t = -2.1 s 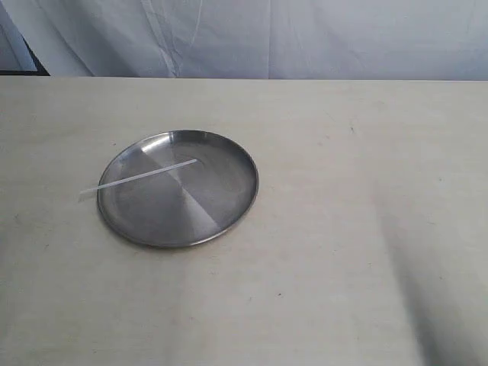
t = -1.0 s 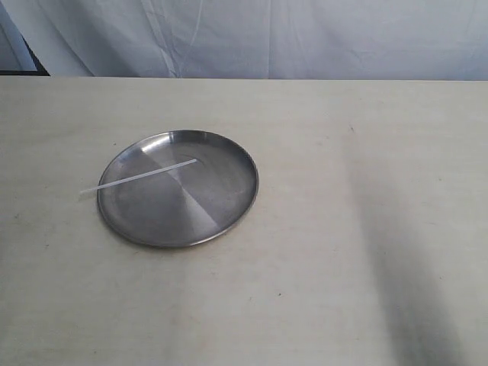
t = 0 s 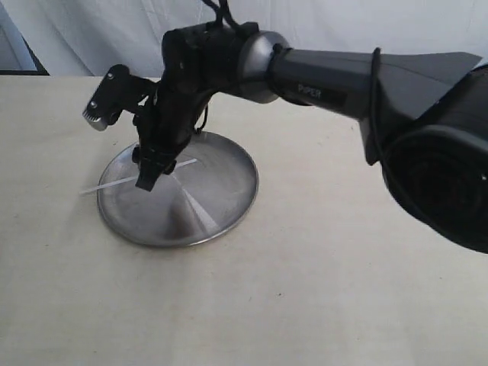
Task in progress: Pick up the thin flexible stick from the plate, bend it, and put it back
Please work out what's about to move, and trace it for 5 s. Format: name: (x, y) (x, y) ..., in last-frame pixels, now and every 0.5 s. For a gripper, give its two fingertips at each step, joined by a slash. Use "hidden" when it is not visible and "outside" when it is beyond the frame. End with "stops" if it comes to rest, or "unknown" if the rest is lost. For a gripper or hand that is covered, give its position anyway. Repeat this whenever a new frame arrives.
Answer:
thin translucent glow stick: (138, 176) (138, 176) (138, 176) (138, 176) (138, 176) (137, 179) (138, 181) (134, 169) (134, 168) (136, 168) (139, 166)
robot's right gripper: (145, 173)/(156, 144) (138, 182)/(148, 153) (148, 191)/(151, 181) (140, 172)/(140, 172) (119, 186)/(131, 163) (129, 193)/(136, 179) (135, 192)/(137, 187) (135, 176)/(135, 176) (139, 151)/(139, 151) (111, 157)/(127, 143) (141, 180)/(141, 180)

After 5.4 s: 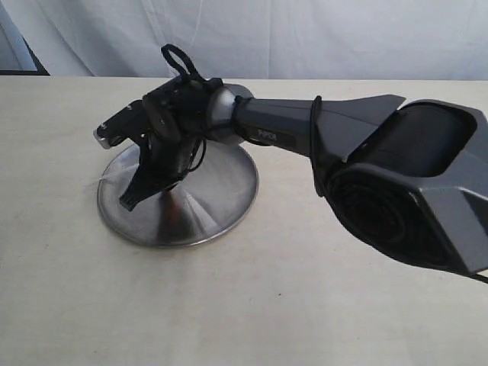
thin translucent glow stick: (142, 165) (152, 169) (163, 175) (180, 182) (181, 182) (181, 184) (180, 186) (178, 188) stops
robot's right gripper: (162, 187)/(162, 187) (126, 154)/(127, 154) (145, 169)/(145, 169) (175, 170)/(175, 169) (178, 161)/(197, 152) (160, 182)/(189, 181) (175, 191)/(189, 189) (182, 185)/(184, 185) (186, 138)/(186, 138) (174, 188)/(191, 176) (179, 199)/(195, 187)

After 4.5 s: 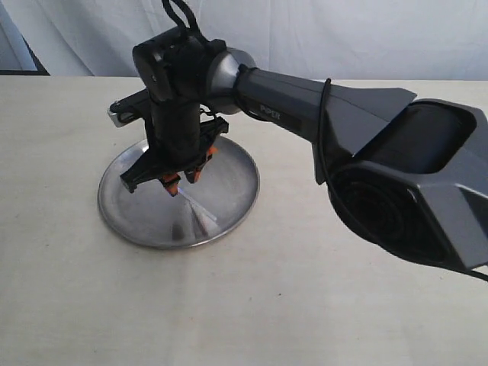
thin translucent glow stick: (175, 191) (175, 191) (175, 191) (175, 183) (183, 156) (208, 190) (223, 203) (213, 193) (189, 177) (158, 178) (154, 178)
robot's left gripper: outside outside outside outside outside outside (18, 203)/(18, 203) (64, 171)/(63, 163) (142, 128)/(141, 104) (148, 106)/(148, 102) (155, 124)/(157, 124)
robot's right gripper: (171, 190)/(192, 176) (178, 200)/(195, 187) (182, 214)/(200, 200) (195, 209)/(197, 207) (192, 159)/(194, 157) (225, 215)/(227, 213) (254, 242)/(256, 240) (227, 234)/(229, 232) (208, 222)/(211, 220) (177, 229)/(180, 227) (178, 219)/(179, 219)

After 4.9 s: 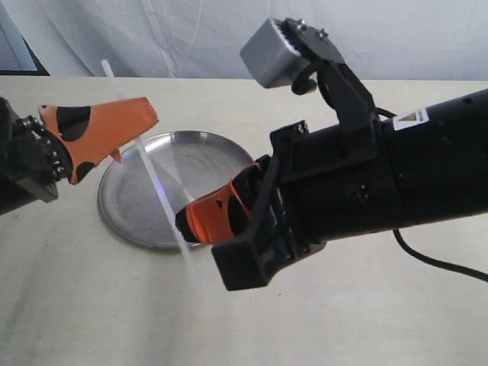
thin translucent glow stick: (153, 178) (156, 180) (163, 163) (171, 147) (172, 146) (162, 169) (162, 165) (164, 168) (173, 160) (176, 161) (168, 169)
robot's left gripper: (152, 112)/(153, 111) (156, 119)/(157, 118) (153, 69)/(153, 68) (155, 73)/(155, 72) (159, 88)/(159, 87) (162, 110)/(163, 110) (169, 111)/(170, 111) (168, 108)/(169, 107) (165, 95)/(165, 94) (167, 110)/(168, 110) (162, 108)/(163, 108)
robot's right gripper: (180, 223)/(181, 222) (189, 222)/(190, 222) (168, 239)/(205, 214) (194, 208)/(196, 206) (191, 222)/(193, 221) (164, 204)/(209, 174) (169, 202)/(179, 197) (161, 190)/(204, 163) (170, 206)/(179, 200) (172, 205)/(176, 203) (159, 223)/(163, 220)

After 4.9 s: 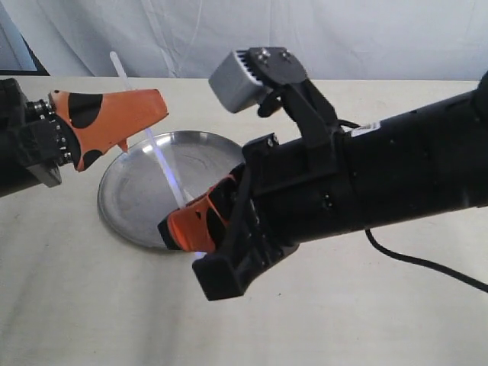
thin translucent glow stick: (168, 172) (169, 161) (165, 180) (167, 190) (174, 181) (183, 168) (192, 161) (206, 175) (217, 187) stops
robot's left gripper: (162, 109)/(163, 109) (159, 93)/(160, 93) (146, 74)/(149, 73) (150, 93)/(152, 94) (129, 64)/(142, 64) outside outside outside outside outside outside
robot's right gripper: (159, 230)/(163, 226) (163, 224)/(166, 220) (159, 255)/(162, 252) (156, 249)/(159, 245) (195, 231)/(198, 228) (181, 191)/(184, 189) (197, 178)/(200, 177) (204, 192)/(212, 189) (194, 87)/(195, 87) (215, 31)/(215, 30) (275, 50)/(276, 50)

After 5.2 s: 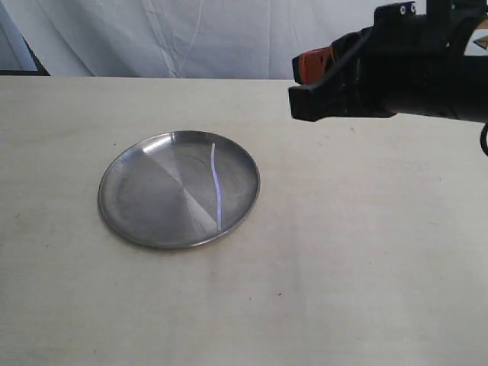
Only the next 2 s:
robot's right gripper: (298, 64)/(298, 64) (310, 90)/(310, 90) (329, 113)/(329, 113) outside outside

